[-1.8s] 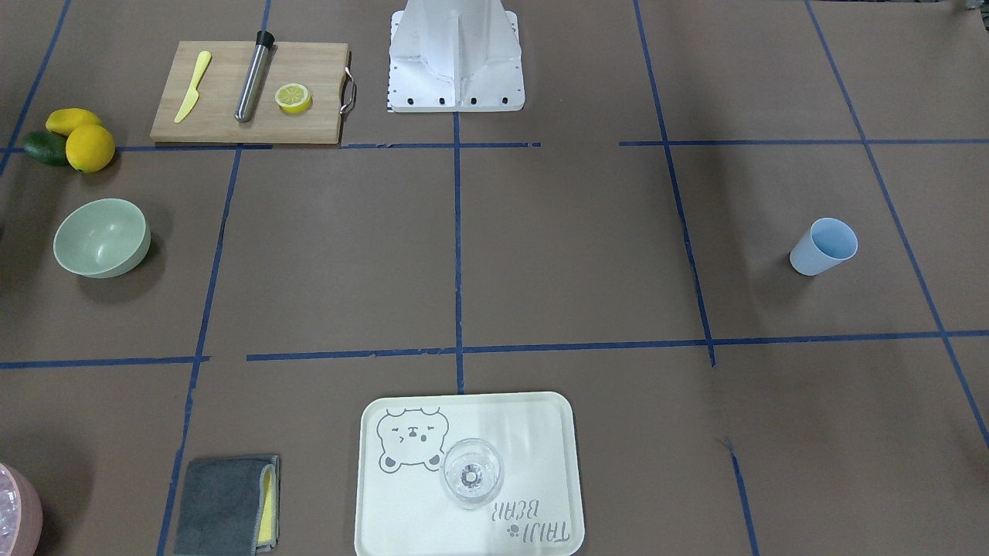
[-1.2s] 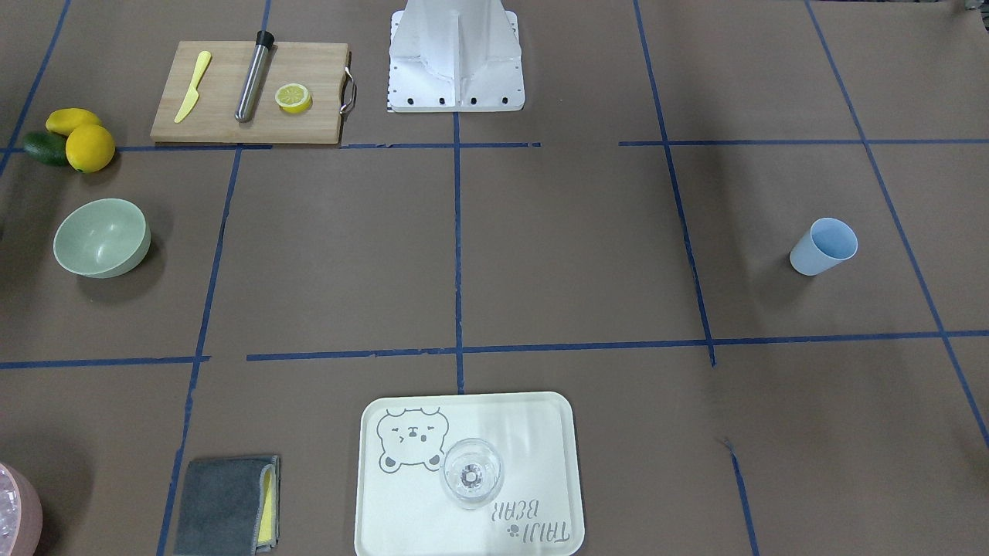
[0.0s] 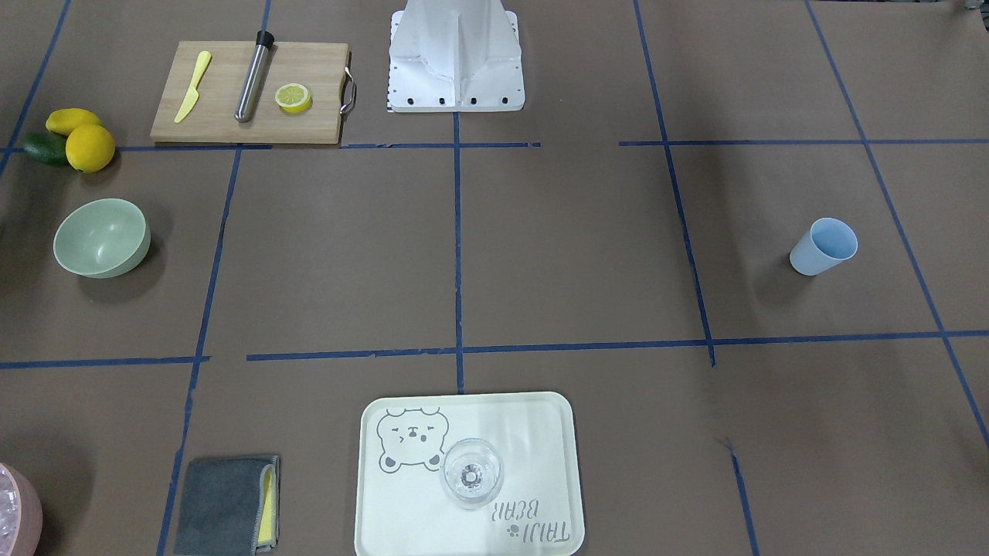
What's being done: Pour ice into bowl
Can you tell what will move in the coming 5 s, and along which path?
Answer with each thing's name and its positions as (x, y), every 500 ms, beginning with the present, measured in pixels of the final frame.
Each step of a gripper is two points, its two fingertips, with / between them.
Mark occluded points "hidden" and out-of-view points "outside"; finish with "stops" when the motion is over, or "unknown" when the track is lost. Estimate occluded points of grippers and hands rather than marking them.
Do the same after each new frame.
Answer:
green bowl: (102, 238) (102, 238) (102, 238) (105, 237) (116, 236) (144, 236) (253, 227) (362, 217) (468, 209) (501, 225) (534, 242)
robot's right gripper: outside outside (74, 260)/(19, 269) (96, 247)/(54, 255) (89, 250)/(82, 251) (112, 254)/(109, 255) (194, 260)/(191, 261) (315, 242)/(312, 243) (433, 223)/(429, 223) (502, 240)/(499, 240) (501, 251)/(498, 251)

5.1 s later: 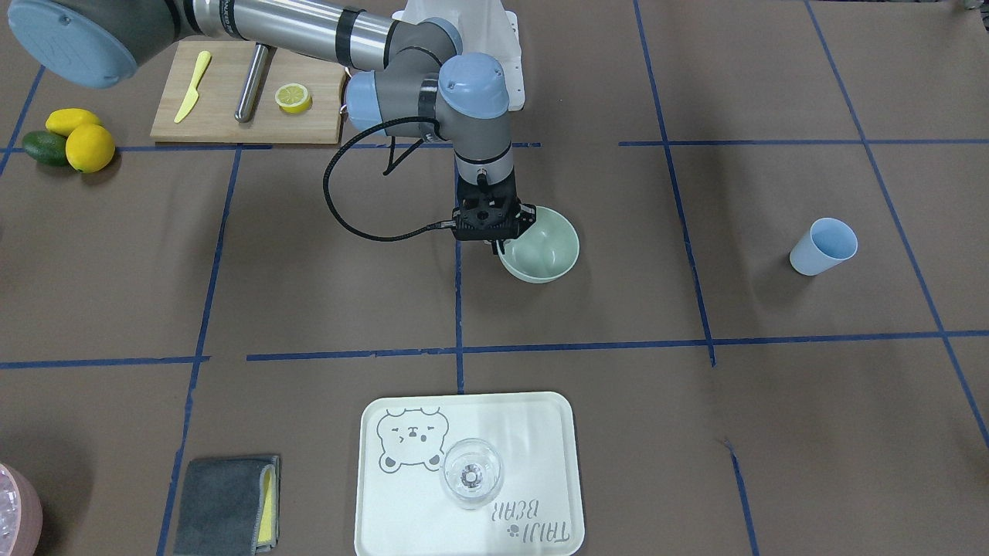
robot's left gripper: outside outside outside outside outside outside outside outside (949, 209)/(887, 192) (874, 207)/(822, 200) (852, 211)/(802, 207)
robot's right gripper: (500, 252)/(497, 252) (511, 253)/(491, 254) (506, 263)/(451, 267) (388, 272)/(324, 281) (168, 295)/(93, 315) outside outside outside stops

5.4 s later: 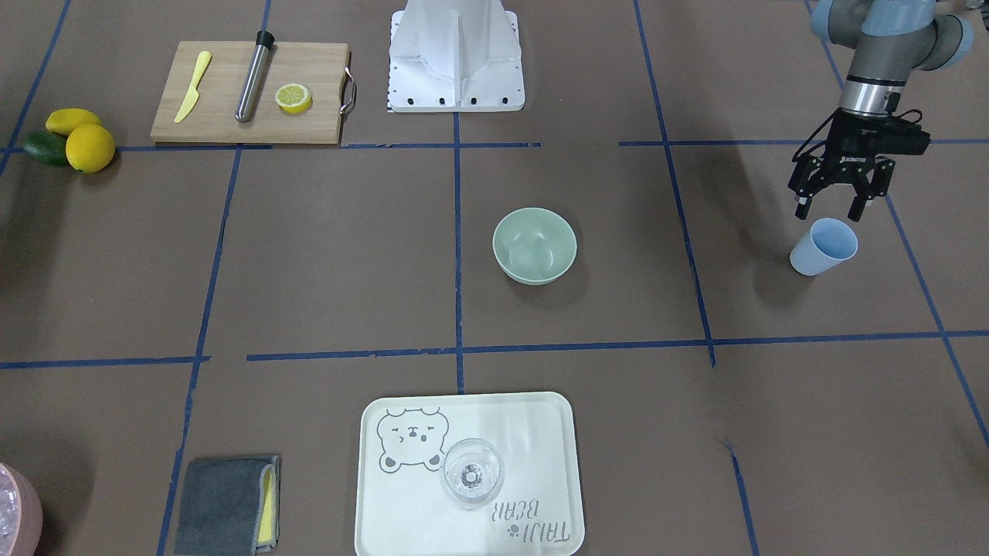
light blue cup: (824, 247) (824, 247) (824, 248) (826, 249) (828, 251) (828, 250) (829, 247) (831, 244) (803, 259) (770, 276) (716, 280)
ice cubes: hidden hidden hidden hidden hidden hidden hidden hidden hidden (754, 290) (712, 288)
robot's left gripper: (851, 220)/(802, 218) (843, 240)/(795, 238) (834, 256)/(787, 254) (837, 261)/(789, 258) (842, 263)/(793, 260) (839, 266)/(797, 263) (836, 262)/(800, 257) (844, 264)/(803, 256) (784, 278)/(743, 264) (768, 294)/(724, 279) (755, 316)/(706, 305)

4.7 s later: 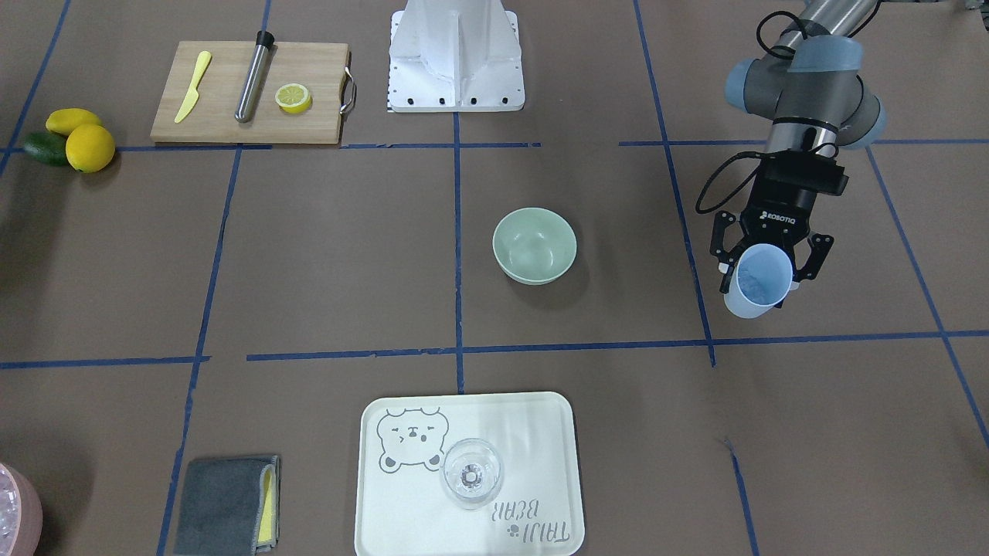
light blue cup: (759, 281) (695, 279) (635, 277) (617, 263) (609, 253) (602, 244) (597, 238) stops
ice cubes: (754, 290) (691, 286) (632, 281) (612, 266) hidden hidden hidden hidden hidden hidden (559, 244)
robot's left gripper: (773, 303)/(726, 290) (733, 318)/(683, 308) (659, 299)/(616, 293) (639, 281)/(603, 279) (635, 271)/(605, 273) (619, 256)/(598, 261) (608, 248)/(596, 256) (604, 247)/(596, 255) (602, 243)/(599, 253) stops

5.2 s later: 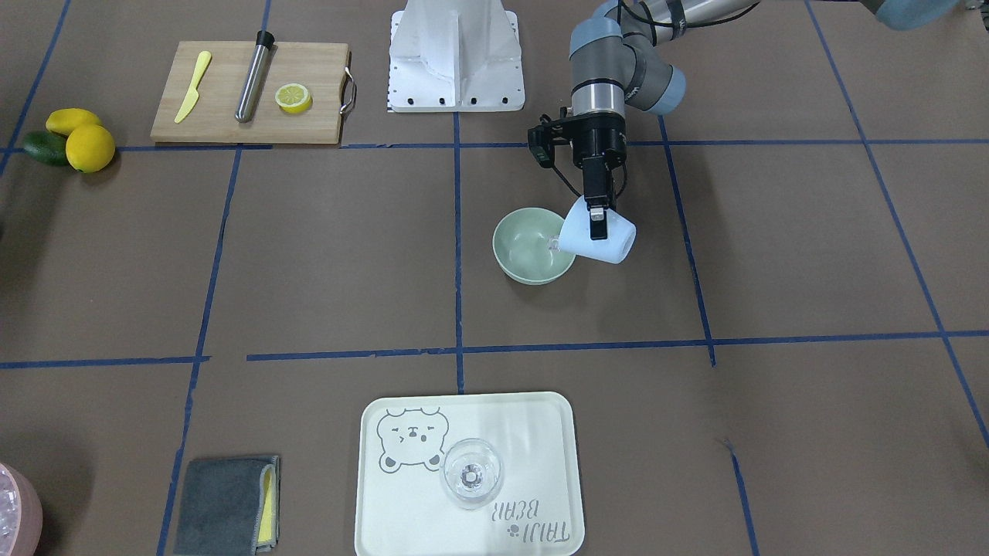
light blue cup: (596, 232) (594, 229) (593, 227) (593, 224) (598, 218) (602, 212) (602, 207) (588, 206) (583, 204) (608, 208) (715, 233)
ice cubes: (559, 244) (537, 251) (529, 254) stops
robot's left gripper: (599, 239)/(606, 251) (595, 237)/(605, 249) (595, 235)/(604, 247) (595, 230)/(602, 244) (599, 227)/(610, 241) (600, 219)/(612, 235) (609, 212)/(606, 231) (601, 219)/(575, 229) (604, 220)/(562, 217) (609, 229)/(566, 218) (696, 253)/(653, 244)

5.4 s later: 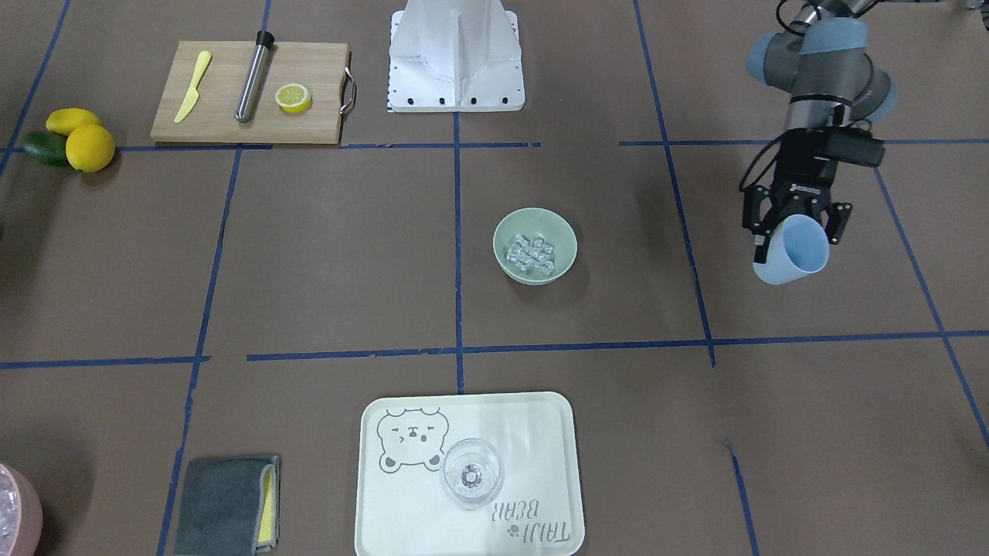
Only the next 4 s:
light blue cup: (791, 250) (846, 250) (894, 251) (860, 255) (830, 257) (819, 255) (813, 253) stops
robot's left gripper: (794, 272)/(753, 264) (885, 258)/(846, 253) (907, 269)/(867, 268) (866, 279)/(828, 276) (840, 274)/(803, 271) (826, 272)/(790, 267) (835, 266)/(783, 260) (827, 261)/(774, 251) (837, 257)/(782, 244)

